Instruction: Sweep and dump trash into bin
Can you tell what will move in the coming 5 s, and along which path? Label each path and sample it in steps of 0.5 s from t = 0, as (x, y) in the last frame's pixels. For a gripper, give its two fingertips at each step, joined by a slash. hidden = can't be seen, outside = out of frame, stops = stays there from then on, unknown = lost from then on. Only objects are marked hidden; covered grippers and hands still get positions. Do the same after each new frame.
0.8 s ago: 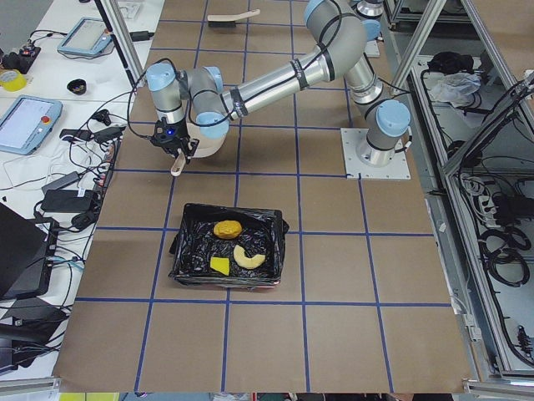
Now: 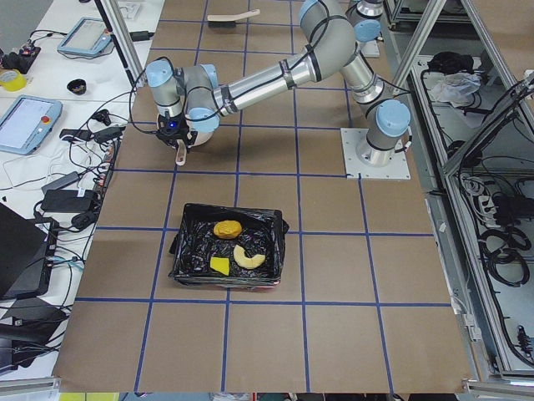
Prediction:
beige dustpan: (187, 133) (197, 134) (206, 136) stops
robot's left gripper: (188, 152)/(180, 153) (203, 152)/(195, 152) (210, 155)/(202, 155) (207, 153)/(199, 153) (206, 154)/(198, 155) (207, 151)/(199, 151) (211, 150)/(198, 150) (206, 150)/(183, 150) (192, 142)/(167, 140) (192, 126)/(168, 119) (195, 104)/(178, 90)

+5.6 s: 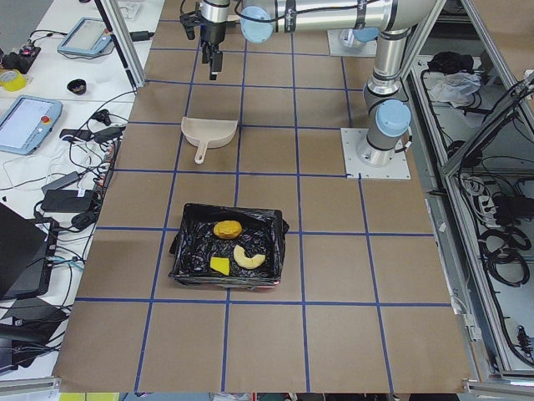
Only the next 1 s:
robot's left gripper: (212, 80)/(205, 65) (230, 68)/(228, 53) (241, 63)/(244, 47)

